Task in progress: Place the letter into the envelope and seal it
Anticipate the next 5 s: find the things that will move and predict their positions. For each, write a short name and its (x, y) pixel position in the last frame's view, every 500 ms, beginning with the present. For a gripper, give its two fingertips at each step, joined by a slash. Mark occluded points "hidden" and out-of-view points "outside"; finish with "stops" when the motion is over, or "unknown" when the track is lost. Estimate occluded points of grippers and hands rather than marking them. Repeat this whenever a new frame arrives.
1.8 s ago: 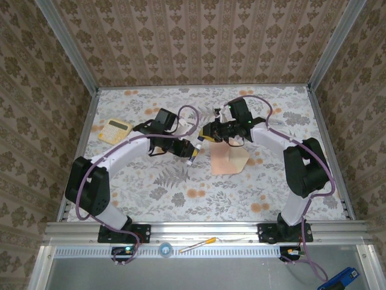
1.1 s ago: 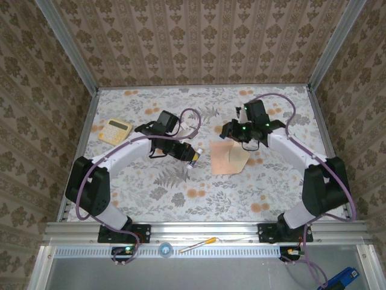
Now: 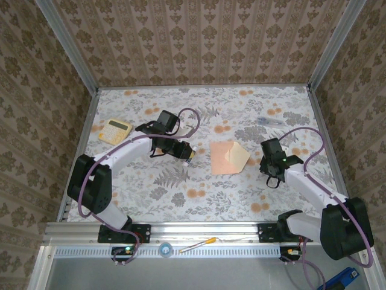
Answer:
glue stick: (190, 156) (190, 155) (189, 155) (189, 154) (190, 149) (192, 135) (190, 132) (190, 129) stops
robot's left gripper: (189, 154)/(190, 155) (188, 152)/(189, 153) (188, 153)/(189, 153) (188, 152)/(189, 152) (189, 145)/(190, 145) (190, 134)/(191, 134) (188, 131)/(189, 131) (187, 129)/(188, 128) stops
robot's right gripper: (267, 166)/(272, 168) (264, 165)/(270, 167) (263, 165)/(270, 168) (262, 162)/(271, 166) (247, 141)/(256, 145) (204, 143)/(214, 145) (191, 141)/(200, 143) (188, 139)/(195, 141) (186, 137)/(192, 139) stops

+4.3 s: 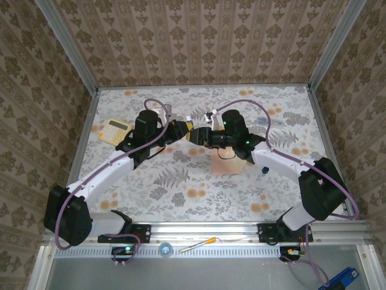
glue stick: (190, 127) (189, 127) (190, 125) (190, 122) (188, 123) (187, 123) (187, 122) (187, 122) (189, 121) (190, 121) (190, 117)
robot's left gripper: (188, 127)/(189, 127) (188, 128)/(189, 128) (188, 125)/(188, 125) (188, 122)/(189, 122) (187, 122)/(188, 122) (182, 123)/(183, 122) (184, 123)/(185, 122) (185, 122)/(186, 121) (186, 121)/(187, 120) (187, 121)/(188, 121) (188, 118)/(189, 117)
robot's right gripper: (187, 137)/(192, 139) (189, 138)/(192, 139) (189, 135)/(191, 136) (190, 130)/(191, 132) (192, 130)/(194, 133) (196, 135)/(204, 135) (189, 143)/(199, 141) (186, 138)/(194, 138) (188, 135)/(193, 135) (190, 134)/(193, 135) (193, 129)/(194, 131)

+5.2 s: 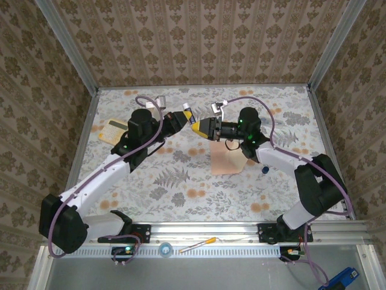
robot's right gripper: (193, 126)/(194, 128) (192, 124)/(193, 127) (199, 127)/(206, 127) (189, 140)/(199, 137) (189, 138)/(196, 136) (188, 135)/(193, 133) (189, 137)/(194, 136) (190, 137)/(193, 136) (194, 135)/(196, 135) stops

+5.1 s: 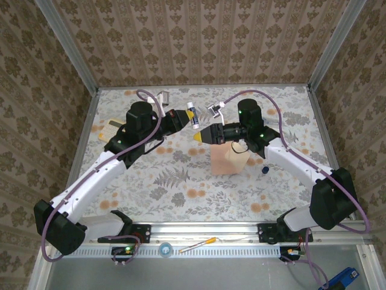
robot's left gripper: (190, 115)/(190, 115) (186, 118)/(187, 118) (185, 118)/(186, 118) (189, 118)/(189, 118) (189, 119)/(190, 118) (190, 117)/(190, 117) (190, 116)/(191, 116) (182, 118)/(191, 116) (192, 121)/(199, 120) (195, 120)/(199, 119) (195, 118)/(197, 117)
robot's right gripper: (194, 138)/(196, 138) (206, 131)/(210, 131) (197, 134)/(205, 132) (186, 138)/(196, 136) (186, 134)/(192, 133) (189, 131)/(192, 131) (194, 126)/(196, 127) (195, 128)/(196, 129) (188, 135)/(189, 135) (187, 134)/(189, 134) (187, 132)/(192, 132)

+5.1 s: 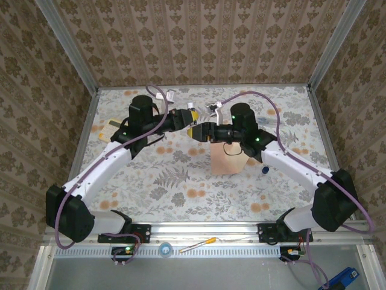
glue stick: (192, 115) (190, 113) (187, 111) (188, 108) (186, 107) (188, 108) (189, 107) (191, 108) (195, 110) (214, 121) (230, 136)
robot's left gripper: (194, 117)/(196, 116) (188, 111)/(190, 110) (189, 111)/(190, 110) (189, 108)/(190, 106) (188, 107)/(189, 105) (190, 109)/(191, 107) (191, 108)/(192, 106) (190, 109)/(192, 107) (182, 113)/(187, 106) (160, 105)/(168, 101) (194, 128)/(194, 128)
robot's right gripper: (188, 132)/(195, 132) (202, 131)/(210, 135) (199, 123)/(203, 127) (194, 122)/(196, 127) (193, 116)/(193, 121) (192, 114)/(192, 118) (191, 116)/(191, 118) (191, 116)/(191, 118) (195, 117)/(196, 119) (218, 124)/(221, 126) (231, 142)/(235, 143)

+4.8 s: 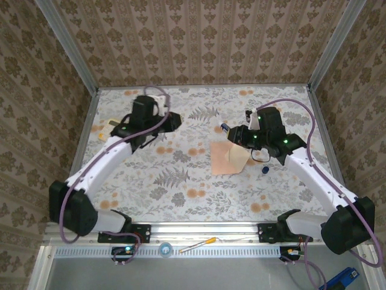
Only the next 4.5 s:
glue stick: (227, 129) (233, 145) (233, 149) (233, 151) (232, 153) (231, 155) (230, 153) (231, 155) (232, 160) (231, 161)
robot's left gripper: (178, 119)/(181, 119) (210, 132)/(210, 132) (217, 136)/(218, 136) (215, 143)/(215, 143) (213, 147)/(213, 147) stops
robot's right gripper: (228, 135)/(231, 137) (234, 149)/(238, 150) (234, 153)/(238, 153) (233, 154)/(237, 154) (233, 156)/(237, 156) (231, 157)/(235, 158) (230, 157)/(234, 157) (230, 157)/(234, 157) (233, 165)/(237, 165) (230, 163)/(234, 163)

